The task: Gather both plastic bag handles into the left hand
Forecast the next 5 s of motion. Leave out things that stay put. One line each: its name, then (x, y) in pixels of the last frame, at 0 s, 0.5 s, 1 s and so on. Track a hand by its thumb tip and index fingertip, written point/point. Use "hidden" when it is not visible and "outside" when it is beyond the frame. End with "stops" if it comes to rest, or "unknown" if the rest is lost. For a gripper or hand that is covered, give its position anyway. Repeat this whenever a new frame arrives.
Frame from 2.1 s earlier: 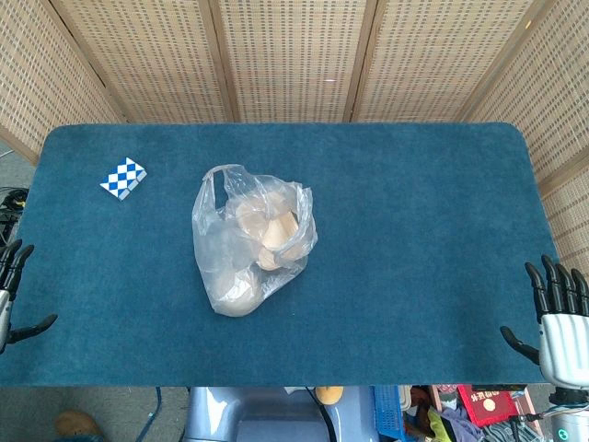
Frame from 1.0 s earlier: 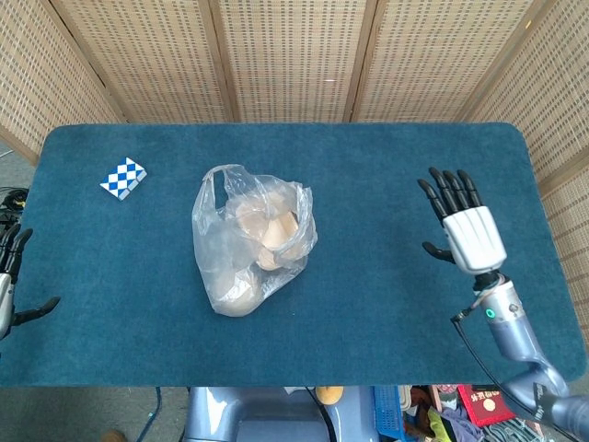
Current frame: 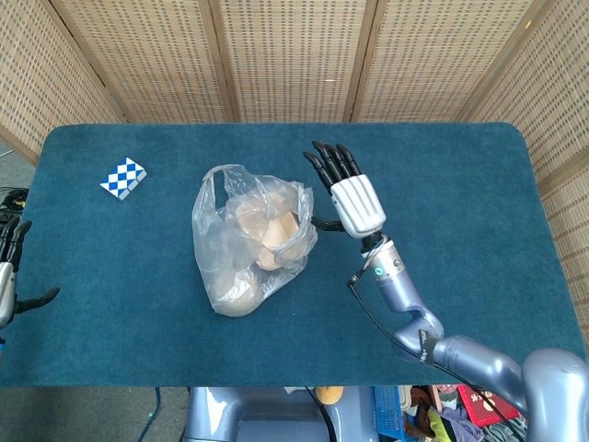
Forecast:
left robot hand: (59, 288)/(31, 221) (58, 287)/(30, 219) (62, 287)/(36, 220) (67, 288)/(44, 221) (69, 288)/(46, 220) (74, 287)/(51, 219) (82, 286)/(62, 218) (132, 273)/(121, 202) (163, 248)/(164, 183) (175, 224)/(189, 174) (192, 213)/(211, 171)
right robot hand: (308, 218)/(305, 153) (283, 211)/(276, 138) (297, 196)/(284, 139) (320, 213)/(306, 151) (305, 219)/(305, 150) (284, 208)/(301, 131) (292, 190)/(325, 108) (293, 198)/(316, 116) stops

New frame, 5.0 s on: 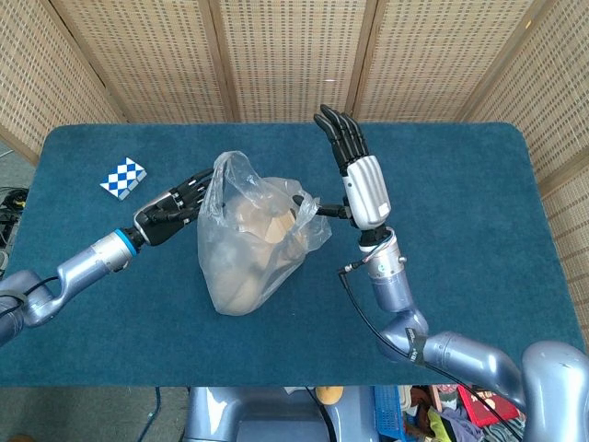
left robot hand: (193, 212)/(213, 170) (210, 224)/(237, 184) (181, 244)/(214, 194) (156, 224)/(183, 172) (154, 234)/(185, 185) (140, 233)/(171, 183) (144, 213)/(173, 173) (169, 197)/(196, 165) (195, 202)/(223, 173) (222, 227)/(256, 193) (221, 245)/(270, 204)
right robot hand: (294, 197)/(315, 116) (295, 199)/(315, 119) (298, 196)/(320, 115) (299, 194)/(322, 113) (301, 191)/(324, 111) (304, 189)/(327, 109) (306, 188)/(329, 108) (305, 189)/(328, 107) (303, 190)/(324, 109) (300, 196)/(318, 114) (293, 200)/(309, 119)

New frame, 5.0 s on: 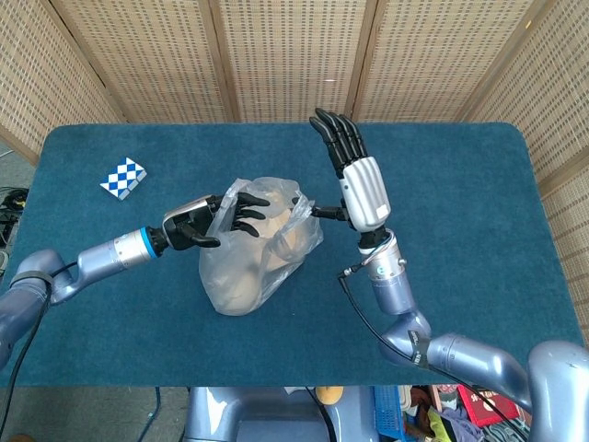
clear plastic bag with contents: (257, 242) (258, 247) (260, 248) (262, 248) (263, 248) (265, 248) (268, 249) (271, 247) (272, 245) (269, 244) (266, 241)
left robot hand: (220, 243)/(270, 203) (242, 266)/(287, 215) (269, 277)/(307, 222) (294, 278)/(327, 221) (311, 275)/(346, 219) (317, 271)/(348, 217) (319, 268)/(340, 214) (316, 260)/(339, 199) (310, 247)/(336, 175) (286, 226)/(320, 155) (273, 216)/(300, 162)
right robot hand: (294, 200)/(310, 119) (278, 203)/(288, 120) (262, 204)/(266, 118) (245, 214)/(244, 127) (234, 222)/(229, 136) (250, 226)/(230, 143) (281, 232)/(237, 152) (294, 225)/(264, 154) (329, 224)/(313, 151) (408, 238)/(412, 163) (444, 266)/(459, 198)

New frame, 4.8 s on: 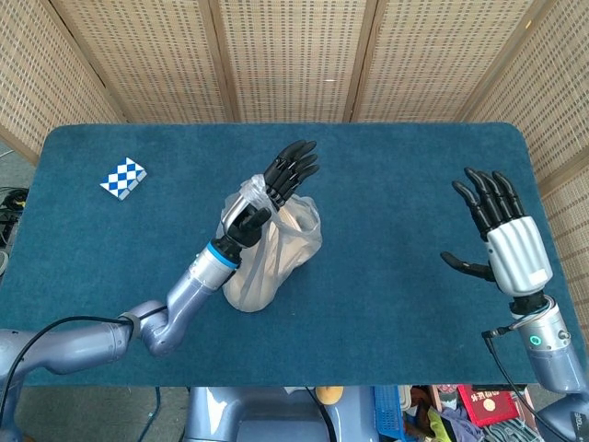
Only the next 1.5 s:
clear plastic bag with contents: (268, 243) (264, 238) (254, 229) (239, 227)
left robot hand: (269, 213)/(306, 141) (279, 220)/(292, 194) (252, 211)/(262, 188) (231, 215)/(244, 187)
right robot hand: (442, 254)/(454, 183) (448, 283)/(466, 219) (449, 287)/(472, 227) (451, 289)/(477, 227)

